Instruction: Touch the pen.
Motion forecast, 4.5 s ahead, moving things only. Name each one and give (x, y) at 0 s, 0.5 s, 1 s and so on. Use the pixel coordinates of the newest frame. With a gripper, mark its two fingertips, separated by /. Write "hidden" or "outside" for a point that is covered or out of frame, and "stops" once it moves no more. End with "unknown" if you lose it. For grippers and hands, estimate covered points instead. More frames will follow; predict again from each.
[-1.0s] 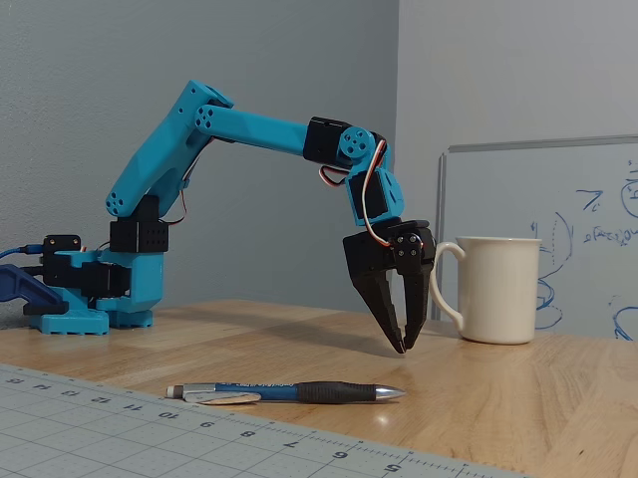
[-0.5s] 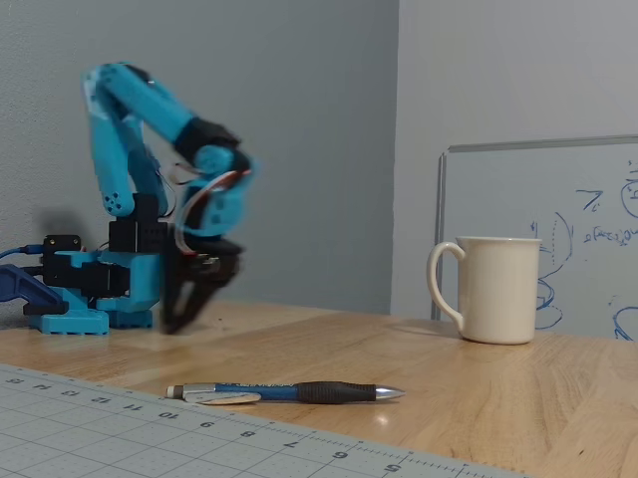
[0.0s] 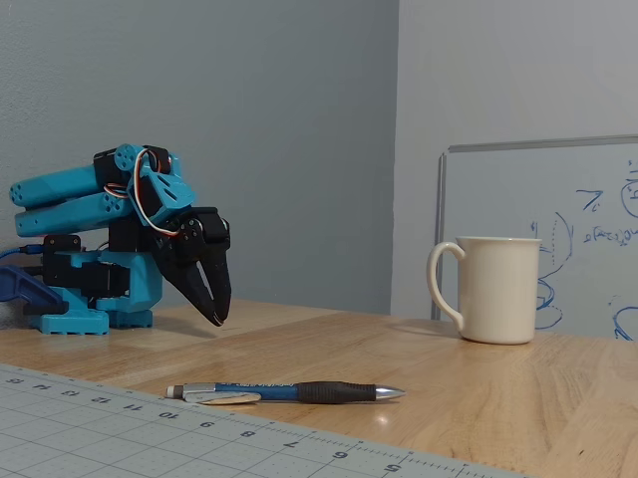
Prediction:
black robot gripper: (218, 326)/(222, 322) (219, 326)/(223, 322) (246, 279)/(250, 274) (284, 258)/(288, 253) (297, 281)/(301, 277) (300, 328)/(303, 326) (303, 361)/(305, 359) (302, 384)/(305, 381) stops

